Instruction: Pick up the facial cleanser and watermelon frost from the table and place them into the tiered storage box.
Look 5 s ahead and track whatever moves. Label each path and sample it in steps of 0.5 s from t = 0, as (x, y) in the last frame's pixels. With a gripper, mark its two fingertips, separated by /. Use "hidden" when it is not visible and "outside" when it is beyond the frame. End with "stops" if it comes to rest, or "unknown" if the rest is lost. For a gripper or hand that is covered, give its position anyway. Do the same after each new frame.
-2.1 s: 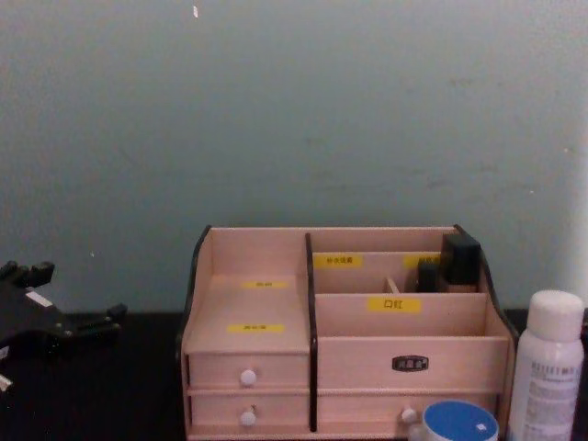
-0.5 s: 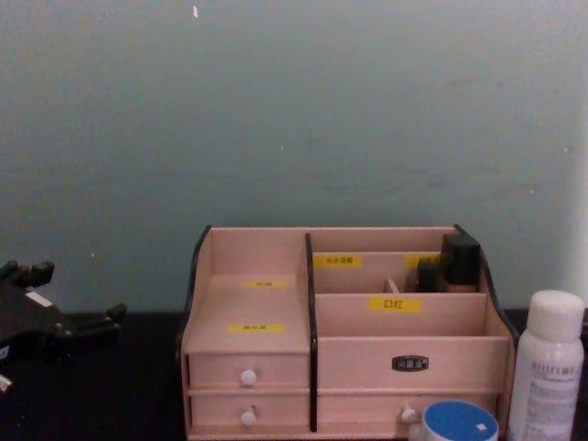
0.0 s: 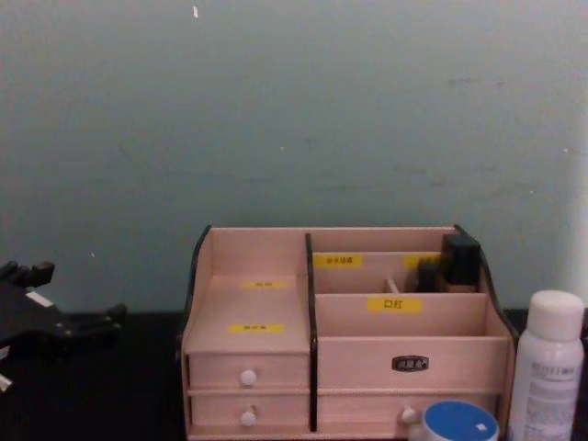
white spray bottle: (547, 388) (547, 388) (547, 388) (547, 388) (547, 388) (547, 388) (544, 388) (542, 389) (546, 356) (555, 301) (515, 231)
robot's right gripper: (583, 327)/outside outside outside (552, 393)/outside (520, 380)/(585, 355) (501, 381)/(565, 355) (502, 381)/(564, 355) (513, 375)/(552, 359) (517, 369)/(555, 354) (535, 294)/(573, 280) (491, 209)/(526, 199)

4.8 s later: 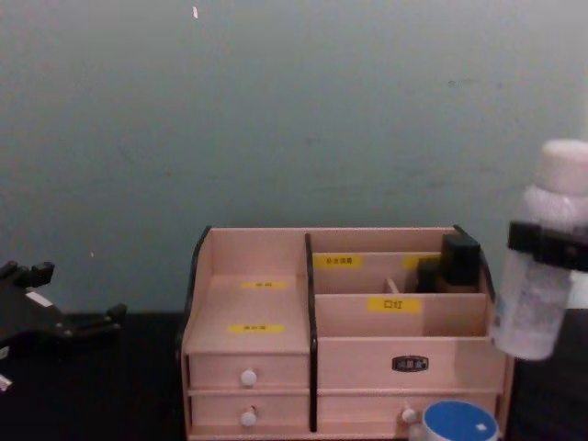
white spray bottle: (545, 250) (469, 203) (409, 187) (382, 198) (370, 213) (366, 238) (365, 254) (366, 259) (350, 263) stops
robot's right gripper: (517, 232)/(553, 220) (441, 188)/(475, 179) (386, 176)/(419, 167) (359, 187)/(391, 178) (348, 203)/(379, 194) (343, 228)/(375, 218) (345, 247)/(376, 236) (344, 252)/(376, 241) (338, 254)/(382, 238) (335, 255)/(387, 237) (349, 250)/(401, 230)

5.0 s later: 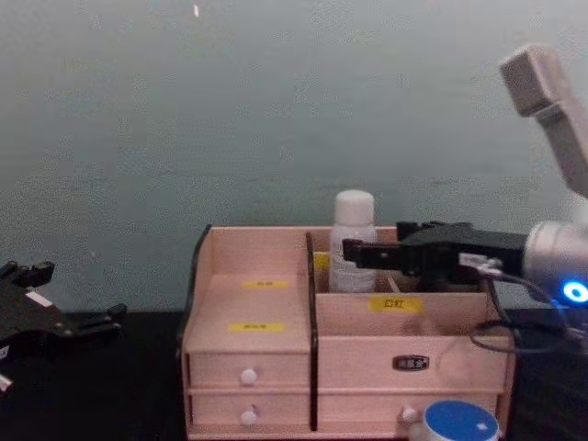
clear jar with blue lid: (455, 438) (455, 438) (455, 438) (455, 438) (455, 438) (455, 438) (455, 438) (454, 438) (452, 439) (446, 424) (433, 385)
robot's right gripper: (349, 250)/(401, 230) (389, 295)/(436, 263) (447, 401)/(482, 347) outside/(515, 396) outside/(515, 413) outside/(501, 407) outside/(484, 405) outside/(477, 410) outside/(476, 410) outside/(471, 415) (442, 434)/(471, 399)

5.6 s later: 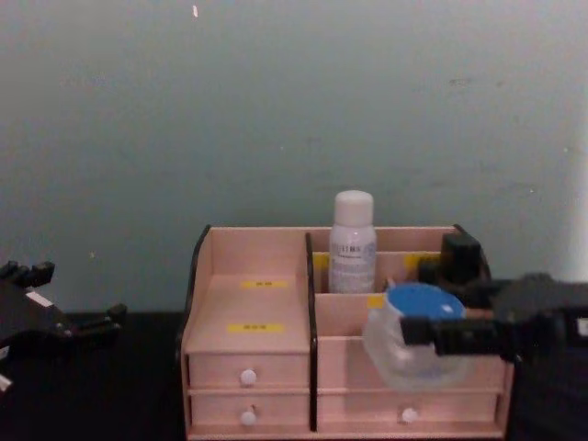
clear jar with blue lid: (418, 338) (364, 297) (317, 262) (278, 256) (260, 270) (256, 288) stops
robot's right gripper: (409, 328)/(437, 298) (349, 279)/(378, 254) (302, 249)/(331, 226) (256, 241)/(288, 220) (240, 266)/(273, 247) (238, 276)/(271, 257) (235, 279)/(275, 257) (232, 280)/(278, 255) (233, 227)/(280, 206) (293, 155)/(343, 138) (442, 165)/(497, 150)

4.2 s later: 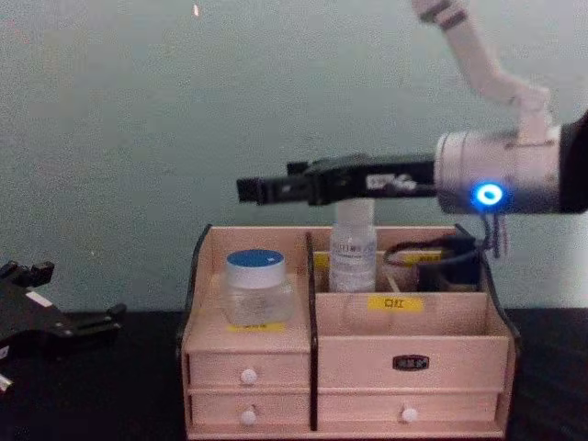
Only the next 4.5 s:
robot's right gripper: (243, 191)/(291, 172) (351, 156)/(401, 140) (482, 186)/(540, 169) (550, 249)/outside (555, 309)/outside (546, 323)/outside stops

